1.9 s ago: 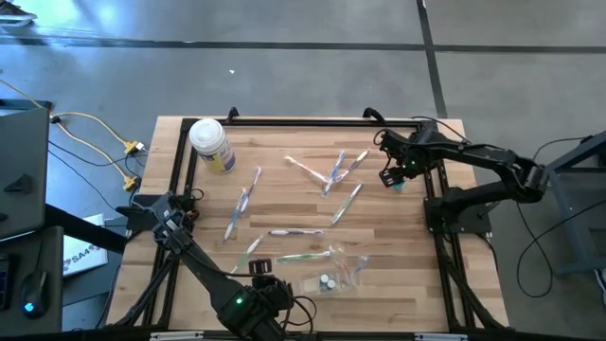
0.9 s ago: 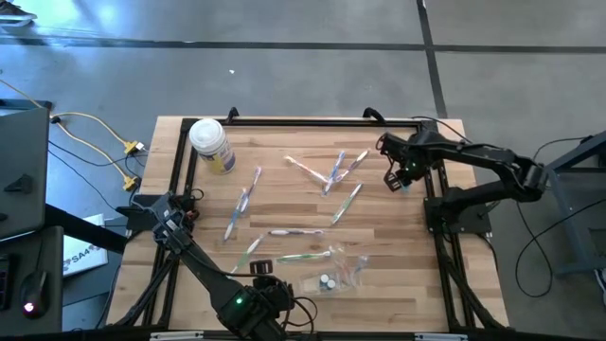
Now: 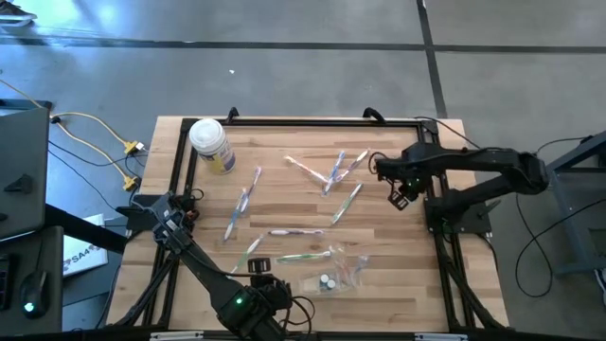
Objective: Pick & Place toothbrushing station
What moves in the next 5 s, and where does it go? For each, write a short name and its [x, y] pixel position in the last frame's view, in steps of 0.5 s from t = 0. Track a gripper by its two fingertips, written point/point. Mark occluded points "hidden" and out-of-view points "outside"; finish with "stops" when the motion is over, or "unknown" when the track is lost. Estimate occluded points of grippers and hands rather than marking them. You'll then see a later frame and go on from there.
small teal mouthwash bottle with white cap: [407, 190] [415, 221] [400, 281] [348, 299] [333, 277] [336, 277] stops
robot's left gripper: [273, 283]/[274, 294] [269, 289]/[269, 300] [269, 289]/[269, 300] [269, 289]/[270, 300] [269, 289]/[269, 300] [270, 289]/[270, 300] [270, 289]/[271, 300] [270, 289]/[271, 300] [270, 292]/[270, 303] [258, 287]/[260, 298] [260, 285]/[259, 296]
robot's right gripper: [414, 193]/[418, 189] [409, 227]/[412, 222] [405, 285]/[405, 278] [357, 301]/[356, 293] [349, 276]/[350, 269] [347, 279]/[348, 273] [346, 279]/[347, 272] [343, 286]/[345, 273] [367, 313]/[365, 302] [375, 320]/[372, 307] [370, 315]/[368, 302]

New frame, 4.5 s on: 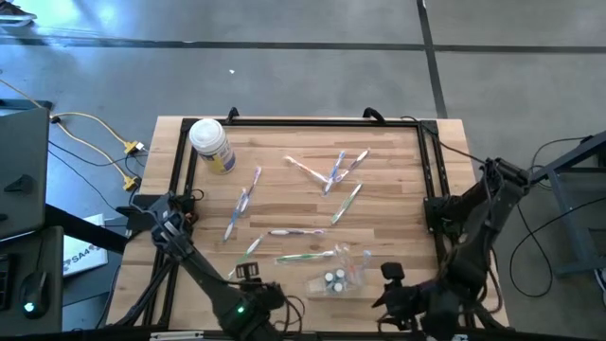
blue and white toothbrush: [235, 215] [235, 215] [235, 215] [235, 215] [235, 215] [235, 215] [235, 215] [235, 215] [235, 215] [242, 218] [264, 240]
purple and white toothbrush: [250, 190] [250, 190] [250, 190] [250, 190] [250, 190] [250, 190] [250, 190] [251, 191] [258, 194] [280, 203] [281, 203]
robot's left gripper: [258, 287]/[260, 298] [260, 285]/[259, 296] [259, 273]/[259, 284] [226, 225]/[231, 234] [224, 217]/[230, 224] [235, 209]/[241, 215] [233, 209]/[239, 214] [233, 210]/[239, 215] [231, 215]/[234, 219] [231, 219]/[232, 220] [257, 217]/[257, 218]
robot's right gripper: [375, 320]/[372, 307] [370, 315]/[368, 302] [385, 336]/[381, 323] [385, 334]/[381, 321] [375, 325]/[371, 312] stops

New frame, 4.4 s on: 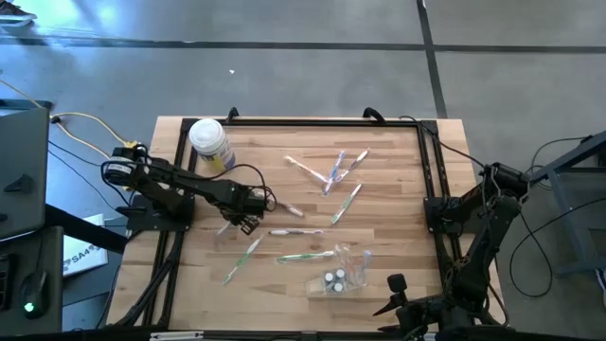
blue and white toothbrush: [238, 214] [260, 236] [282, 258] [301, 275] [309, 273] [317, 271] [323, 269] stops
robot's left gripper: [231, 219]/[232, 219] [243, 215]/[243, 215] [288, 258]/[289, 259] [317, 275]/[317, 276] [322, 278]/[322, 279] [324, 276]/[323, 277] [325, 272]/[325, 275] [325, 272]/[325, 275] [325, 275]/[324, 278] [325, 271]/[324, 281] [326, 269]/[324, 281]

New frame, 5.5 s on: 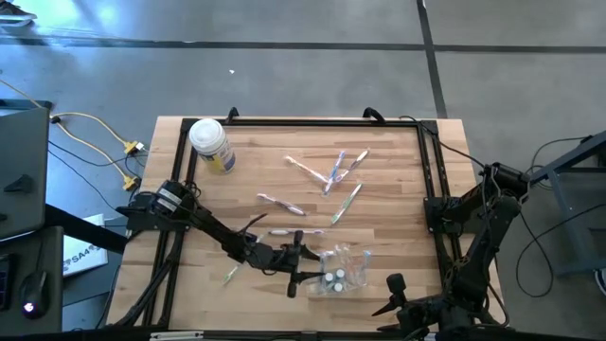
robot's left gripper: [326, 262]/[325, 274] [321, 253]/[321, 265] [321, 263]/[320, 276] [322, 262]/[321, 275] [321, 259]/[320, 271] [299, 259]/[298, 272] [278, 298]/[273, 311] [271, 256]/[271, 268] [288, 222]/[289, 233] [292, 223]/[292, 233] [293, 226]/[294, 236]

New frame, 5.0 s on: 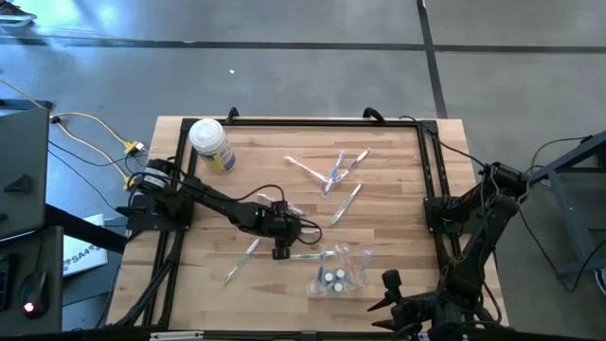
purple and white toothbrush: [295, 232] [295, 232] [285, 235] [280, 241] [278, 250] [304, 272] [319, 279] [323, 281] stops
robot's left gripper: [293, 226]/[294, 236] [288, 235]/[288, 237] [277, 233]/[277, 233] [276, 227]/[276, 227] [277, 252]/[277, 252] [303, 282]/[303, 282] [319, 284]/[319, 285] stops

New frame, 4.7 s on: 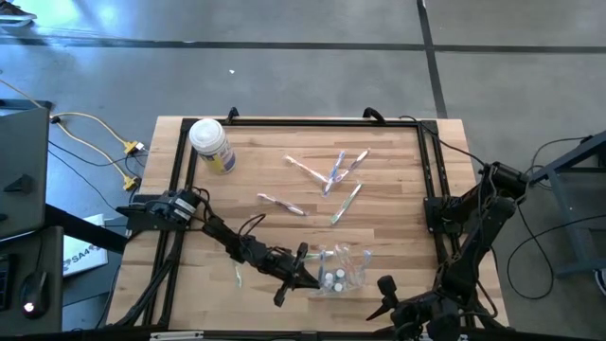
robot's left gripper: [319, 287]/[319, 288] [321, 284]/[319, 288] [321, 282]/[320, 286] [321, 282]/[320, 286] [322, 277]/[320, 287] [321, 275]/[318, 286] [304, 272]/[301, 284] [293, 255]/[291, 266] [294, 253]/[292, 264] [294, 252]/[293, 262] [293, 251]/[292, 257]

